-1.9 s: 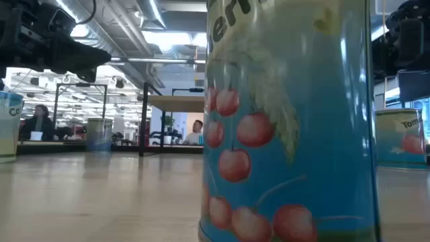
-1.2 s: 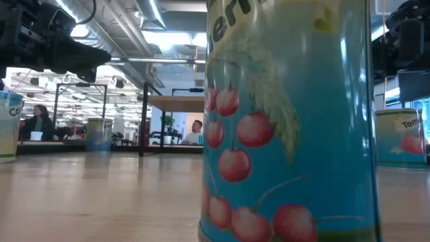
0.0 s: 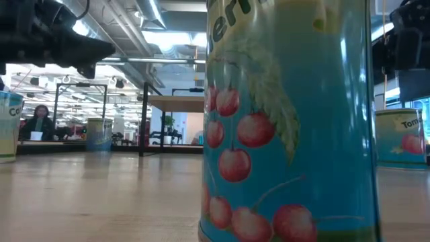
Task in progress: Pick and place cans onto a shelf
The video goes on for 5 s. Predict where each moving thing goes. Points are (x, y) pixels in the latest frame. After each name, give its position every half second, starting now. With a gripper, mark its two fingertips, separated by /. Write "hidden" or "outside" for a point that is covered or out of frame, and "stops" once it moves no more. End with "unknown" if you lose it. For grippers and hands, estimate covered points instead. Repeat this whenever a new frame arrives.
tomato can: (400, 138) (400, 138) (400, 138) (400, 138) (400, 138) (400, 138) (400, 138) (400, 138) (401, 139) (393, 133) (376, 98)
robot's left gripper: (114, 48)/(113, 46) (109, 23)/(107, 20) (122, 33)/(121, 30) stops
robot's right gripper: (335, 59)/(335, 59) (343, 11)/(343, 12) (355, 30)/(355, 30) (364, 22)/(364, 23) (384, 39)/(384, 47) (385, 72)/(387, 77) (392, 104)/(392, 104) (388, 107)/(388, 106) (405, 120)/(405, 117) (404, 119)/(404, 119) (378, 82)/(378, 82)

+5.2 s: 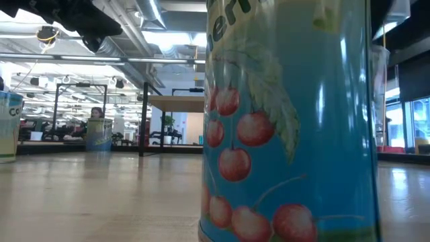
robot's right gripper: (361, 50)/(361, 50) (302, 16)/(302, 16) (273, 40)/(273, 40) (270, 69)/(270, 69) (275, 77)/(275, 77) (274, 77)/(275, 77) (269, 65)/(270, 66) (282, 30)/(283, 30) outside (321, 9)/(321, 9) (338, 60)/(342, 60)

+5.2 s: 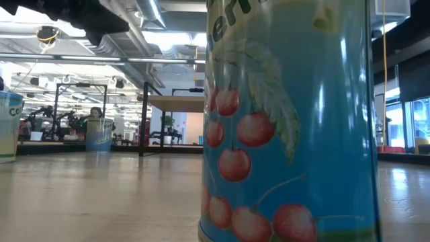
robot's right gripper: (342, 72)/(348, 72) (333, 103)/(339, 103) (332, 117)/(338, 116) (333, 129)/(340, 128) (336, 132)/(339, 132) (337, 126)/(337, 126) (336, 99)/(336, 99) (320, 61)/(320, 61) (299, 35)/(299, 35) (274, 54)/(274, 54) (273, 65)/(273, 65)

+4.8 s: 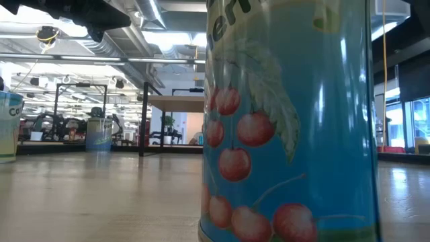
robot's left gripper: (131, 23)/(131, 21) (131, 23)/(131, 21) (131, 23)/(131, 21) (131, 23)/(131, 21) (131, 23)/(131, 21) (131, 23)/(131, 20) (130, 19)/(128, 16) (129, 12)/(128, 9) (142, 0)/outside outside (201, 41)/(198, 40)
robot's right gripper: (274, 62)/(274, 62) (274, 66)/(274, 66) (274, 67)/(275, 67) (273, 66)/(275, 67) (261, 43)/(263, 45) outside outside outside outside outside outside

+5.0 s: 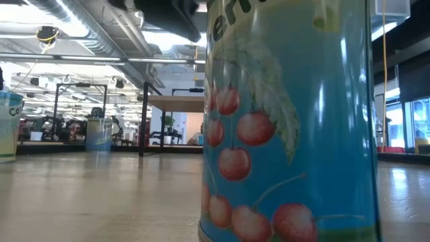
robot's left gripper: (201, 41)/(198, 40) (213, 78)/(209, 79) (216, 89)/(213, 90) (215, 88)/(213, 90) (216, 90)/(213, 91) (216, 91)/(213, 92) (217, 94)/(215, 95) (222, 108)/(219, 109) (228, 81)/(228, 81) (243, 5)/(243, 5) (236, 18)/(236, 18)

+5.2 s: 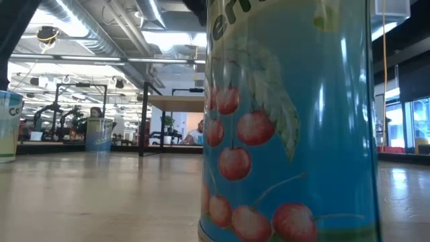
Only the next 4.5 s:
robot's left gripper: (235, 39)/(235, 39) (239, 70)/(239, 70) (240, 69)/(240, 69) (247, 63)/(247, 63) (243, 68)/(243, 68) (244, 66)/(244, 67) (244, 65)/(244, 65) (244, 54)/(244, 54) (235, 67)/(235, 67) (239, 71)/(239, 71)

